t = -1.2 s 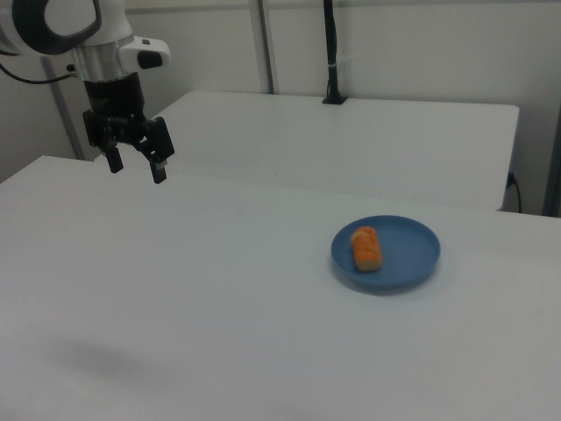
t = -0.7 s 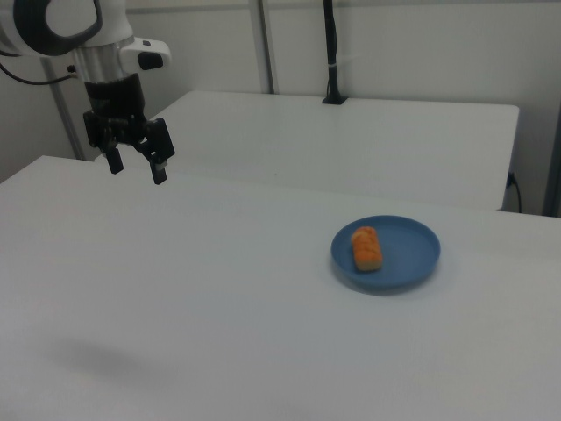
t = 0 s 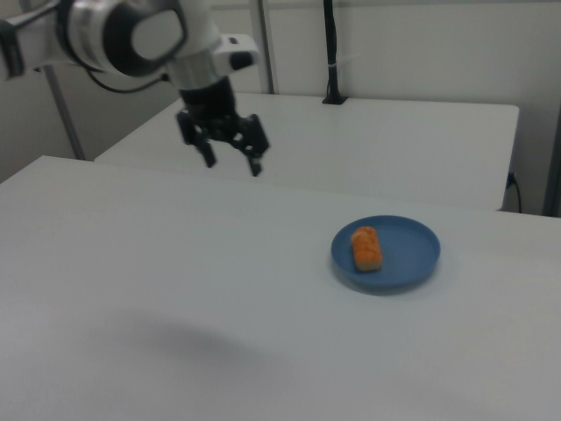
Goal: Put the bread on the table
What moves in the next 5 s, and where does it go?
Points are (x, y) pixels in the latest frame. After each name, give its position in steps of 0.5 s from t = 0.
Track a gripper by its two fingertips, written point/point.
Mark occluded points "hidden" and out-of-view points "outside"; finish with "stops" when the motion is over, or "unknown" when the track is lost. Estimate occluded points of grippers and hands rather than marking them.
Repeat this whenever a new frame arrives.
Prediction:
golden bread roll: (366, 249) (366, 249) (366, 249) (366, 249) (369, 249) (365, 244) (336, 223) (307, 202) (252, 209) (170, 247) (88, 286)
gripper: (254, 173)/(212, 166) (342, 183)/(299, 181) (384, 221)/(343, 219) (388, 248)/(349, 245) (387, 252)/(354, 249) (382, 251)/(364, 249) (380, 228)/(371, 228) (342, 198)/(332, 198) (238, 204)/(229, 202) (142, 249)/(132, 247) (93, 283)/(83, 282)

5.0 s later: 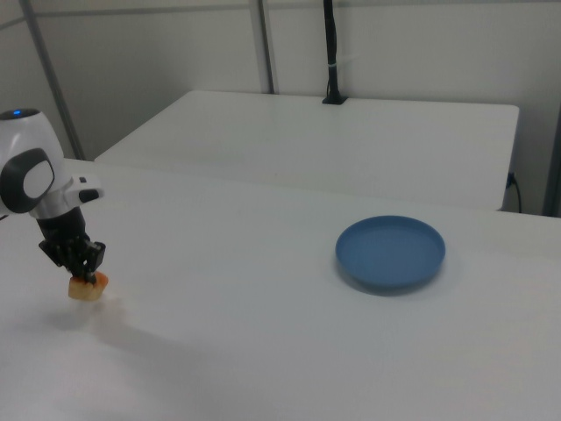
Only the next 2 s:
golden bread roll: (88, 286) (85, 296) stops
gripper: (93, 283)/(83, 282) (88, 302)/(68, 299) (84, 292)/(49, 287) (113, 232)/(78, 225) (158, 188)/(120, 180)

